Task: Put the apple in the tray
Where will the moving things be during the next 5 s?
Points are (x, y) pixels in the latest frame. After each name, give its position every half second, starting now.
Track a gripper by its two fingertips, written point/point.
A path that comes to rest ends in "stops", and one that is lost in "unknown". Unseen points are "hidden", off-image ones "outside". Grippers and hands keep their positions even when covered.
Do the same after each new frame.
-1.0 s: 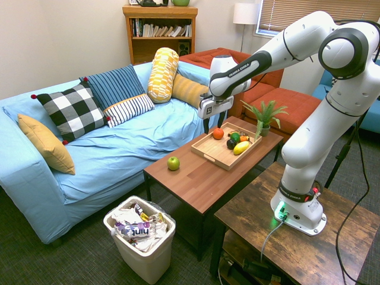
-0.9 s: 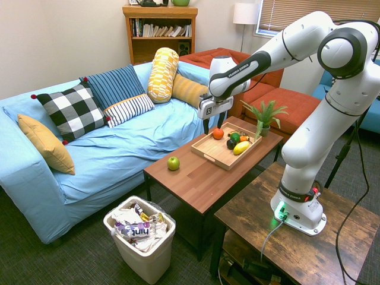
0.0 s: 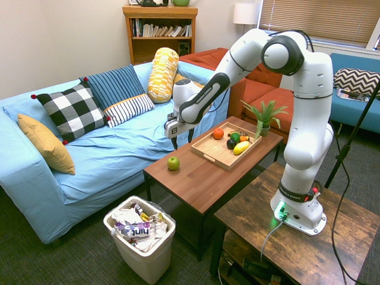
green apple: (173, 163) (173, 163) (174, 163) (174, 163) (175, 162) (180, 143) (207, 129) (217, 137) (220, 146) (220, 149) (220, 150)
robot gripper: (176, 149)/(189, 142) (170, 162)/(183, 155) (169, 167)/(182, 160) (169, 167)/(182, 161) (170, 167)/(180, 161) (176, 147)/(186, 142) (202, 133)/(213, 128) (211, 140)/(222, 135) (215, 150)/(226, 145) stops

